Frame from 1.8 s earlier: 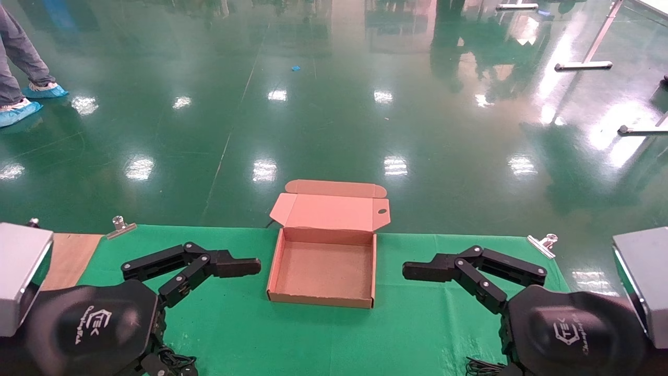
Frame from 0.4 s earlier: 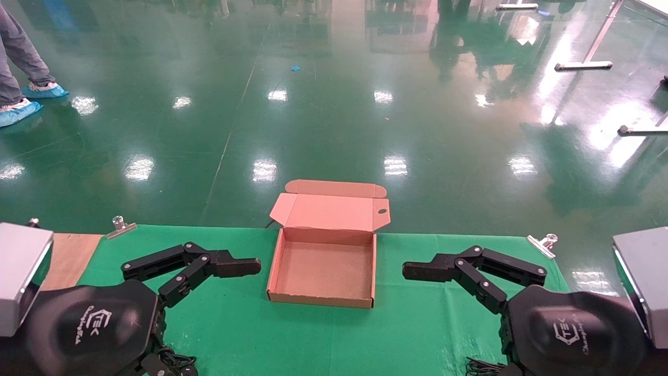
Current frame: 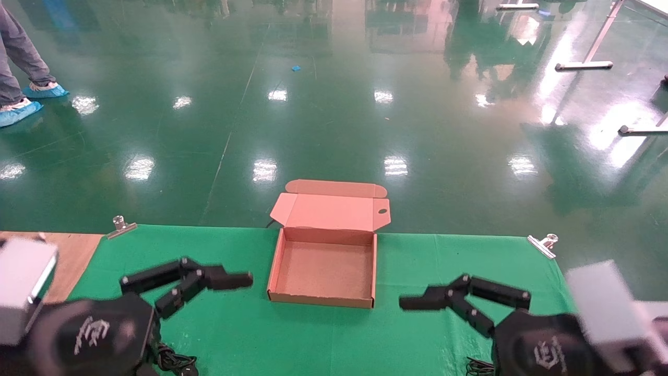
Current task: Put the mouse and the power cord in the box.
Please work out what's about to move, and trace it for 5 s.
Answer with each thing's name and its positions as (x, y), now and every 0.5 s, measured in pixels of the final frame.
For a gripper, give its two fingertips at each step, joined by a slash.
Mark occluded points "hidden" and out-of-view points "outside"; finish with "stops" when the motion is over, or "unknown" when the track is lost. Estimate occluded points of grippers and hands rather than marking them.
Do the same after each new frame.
black power cord: (167, 357) (167, 357) (167, 357) (167, 357) (167, 357) (167, 357) (167, 357) (167, 357) (167, 357) (164, 350) (169, 320)
black wired mouse: (543, 374) (543, 374) (543, 374) (543, 374) (543, 374) (543, 374) (543, 374) (543, 374) (543, 374) (543, 365) (514, 327)
robot's left gripper: outside/(244, 302) outside/(221, 358) outside/(181, 343) outside/(172, 336) (140, 364)/(161, 322) (137, 361)/(157, 320) (135, 361)/(155, 321) (137, 361)/(154, 325) (143, 359)/(153, 338) (145, 351)/(149, 341) (154, 322)/(157, 312)
robot's right gripper: outside/(408, 337) outside/(461, 364) outside/(508, 357) outside/(493, 342) outside/(484, 348) outside/(488, 354) outside/(488, 353) outside/(490, 357) outside/(494, 365) (495, 373)/(492, 364) (476, 301)/(475, 297)

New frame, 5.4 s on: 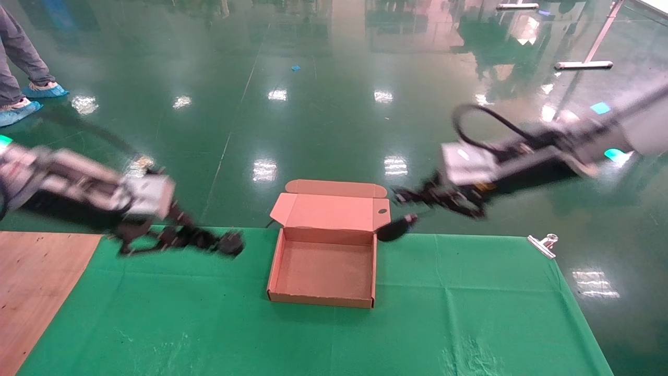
black power cord: (202, 240) (263, 183) (299, 172) (317, 200) (326, 249) (327, 264) stops
black wired mouse: (399, 222) (373, 196) (385, 205) (410, 228) (426, 247) (436, 253) (414, 250) (358, 246) (323, 245) (310, 241) (308, 244)
robot's left gripper: (193, 242)/(195, 233) (247, 183)/(249, 174) (279, 154)/(279, 146) (310, 208)/(311, 201) (313, 244)/(314, 237) (314, 256)/(315, 247) (322, 255)/(320, 235) (267, 251)/(256, 214) (192, 251)/(172, 209) (166, 261)/(146, 220) (176, 281)/(158, 242)
robot's right gripper: (421, 215)/(420, 211) (372, 163)/(372, 159) (381, 167)/(380, 163) (410, 194)/(410, 190) (423, 209)/(422, 205) (425, 216)/(425, 212) (407, 215)/(406, 210) (352, 217)/(352, 213) (314, 215)/(313, 211) (294, 222)/(294, 218) (313, 244)/(313, 241)

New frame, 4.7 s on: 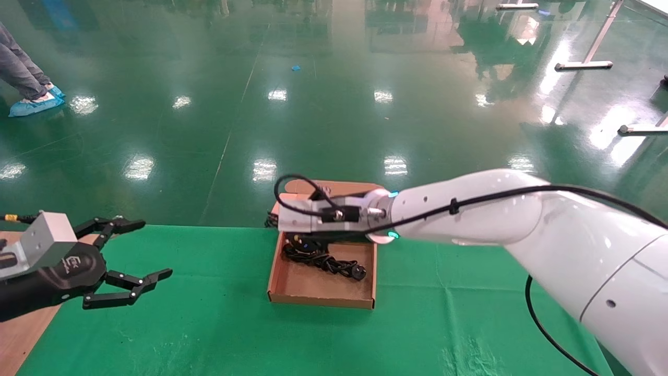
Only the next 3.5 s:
black wired mouse: (304, 239) (311, 248) (314, 250) stops
robot's left gripper: (167, 271)/(148, 230) (183, 286)/(166, 247) (196, 290)/(180, 251) (204, 289)/(189, 250) (225, 283)/(210, 240) (241, 287)/(228, 236) (249, 311)/(241, 245) (248, 366)/(249, 274)
robot's right gripper: (299, 233)/(299, 230) (318, 246)/(318, 243) (318, 250)/(318, 239) (316, 266)/(317, 241) (303, 302)/(313, 262) (307, 314)/(323, 266) (342, 328)/(356, 267) outside/(406, 293)

